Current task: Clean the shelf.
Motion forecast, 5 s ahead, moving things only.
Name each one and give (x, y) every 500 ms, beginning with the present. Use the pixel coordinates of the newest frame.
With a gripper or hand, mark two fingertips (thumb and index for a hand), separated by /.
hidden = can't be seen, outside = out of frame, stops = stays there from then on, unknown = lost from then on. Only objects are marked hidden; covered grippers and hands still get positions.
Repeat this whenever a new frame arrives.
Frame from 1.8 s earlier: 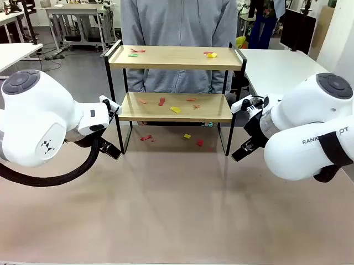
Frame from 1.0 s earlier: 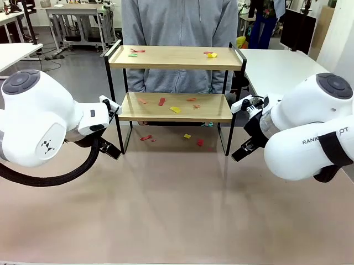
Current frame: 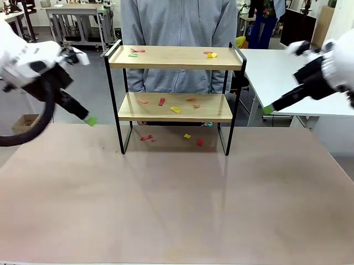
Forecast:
turquoise microfiber duster: (209, 125) (209, 125) (209, 125) (209, 125) (209, 125) (209, 125) (209, 125) (209, 125) (210, 119) (217, 109) (238, 96)
robot's left gripper: (96, 125)/(83, 115) (56, 123)/(63, 109) (57, 123)/(63, 109) (55, 112)/(62, 101) (50, 106)/(60, 93) (52, 111)/(61, 94) (53, 112)/(61, 95) (52, 110)/(59, 94) (49, 106)/(57, 91) stops
robot's right gripper: (278, 104)/(263, 112) (290, 99)/(285, 110) (291, 99)/(286, 110) (289, 101)/(288, 110) (295, 96)/(298, 101) (291, 97)/(294, 106) (292, 99)/(297, 109) stops

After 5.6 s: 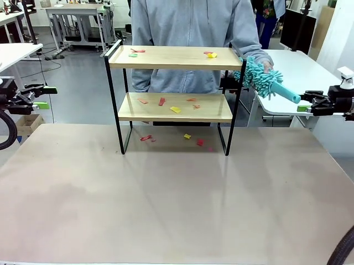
turquoise microfiber duster: (264, 81) (261, 80) (259, 80) (258, 79) (257, 78) (259, 79) stops
hand on the right: (265, 72)/(272, 74) (262, 72)/(268, 73) (259, 71)/(265, 73) (257, 70)/(264, 72) (256, 70)/(262, 72) (259, 70)/(265, 72) (261, 71)/(267, 73) (261, 71)/(267, 73) (261, 70)/(267, 73) (261, 69)/(267, 71) (259, 69)/(264, 71)
robot's right gripper: (293, 99)/(298, 108) (293, 99)/(298, 108) (304, 84)/(308, 93) (318, 62)/(311, 67) (291, 61)/(274, 67) (296, 62)/(278, 68) (293, 75)/(275, 81) (293, 88)/(274, 95) (285, 95)/(277, 97) (282, 96)/(279, 96) (283, 95)/(280, 96)

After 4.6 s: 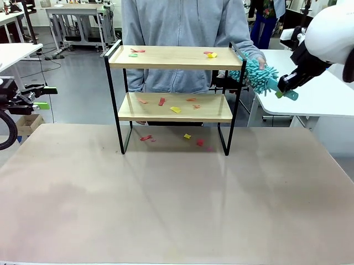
turquoise microfiber duster: (262, 77) (260, 80) (259, 81) (264, 81) (272, 82) (289, 93) (308, 123) (296, 154) (271, 177) stops
hand on the right: (261, 69)/(267, 71) (259, 69)/(263, 71) outside outside outside outside outside outside outside outside (181, 123)/(185, 128)
robot's right gripper: (283, 95)/(277, 97) (284, 95)/(281, 96) (284, 96)/(281, 97) (284, 97)/(281, 97) (288, 97)/(285, 97) (335, 103)/(332, 104) outside outside (334, 152)/(337, 155) (330, 154)/(334, 156) (331, 153)/(334, 156)

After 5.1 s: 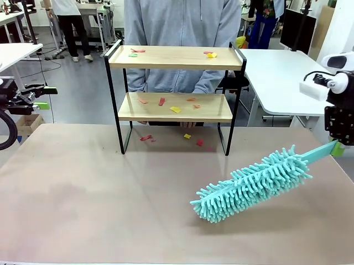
turquoise microfiber duster: (268, 178) (268, 178) (268, 178) (240, 159) (213, 146) (199, 145) (185, 143) (173, 142) (160, 141) (156, 140) (153, 141)
robot's right gripper: (331, 153)/(334, 156) (331, 153)/(334, 156) (331, 153)/(334, 156) (317, 149)/(319, 152) (254, 141)/(253, 143) (237, 145)/(235, 146) (234, 146)/(232, 147) (200, 153)/(197, 153) (179, 154)/(175, 154) (172, 156)/(168, 156) (171, 157)/(167, 157)

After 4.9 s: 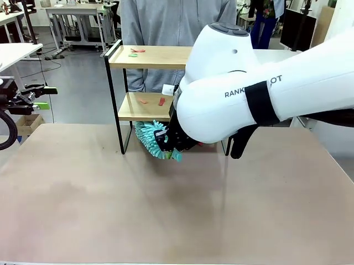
turquoise microfiber duster: (155, 141) (142, 142) (142, 139) (140, 139) (139, 140) (138, 141) (142, 142) (146, 143) (159, 144) (185, 146) (211, 148)
robot's right gripper: (172, 157)/(167, 157) (158, 159)/(154, 159) (149, 157)/(145, 157) (140, 154)/(136, 153) (133, 158)/(129, 158) (134, 164)/(130, 164) (134, 164)/(130, 164) (140, 166)/(136, 165) (158, 167)/(154, 166) (186, 170)/(182, 169) (208, 175)/(205, 174)

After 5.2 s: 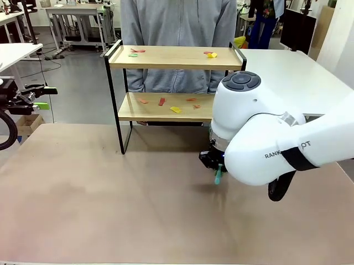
turquoise microfiber duster: (221, 149) (220, 146) (219, 144) (206, 143) (189, 144) (210, 155) (240, 168) (264, 174) (282, 176) stops
yellow paper scrap: hidden hidden hidden hidden hidden hidden (206, 186) (223, 189) (240, 192) stops
robot's right gripper: (218, 175)/(214, 174) (222, 171)/(218, 170) (219, 168)/(215, 167) (214, 166)/(210, 165) (207, 165)/(204, 165) (234, 168)/(232, 168) (296, 183)/(294, 184) (353, 188)/(353, 189) outside stops

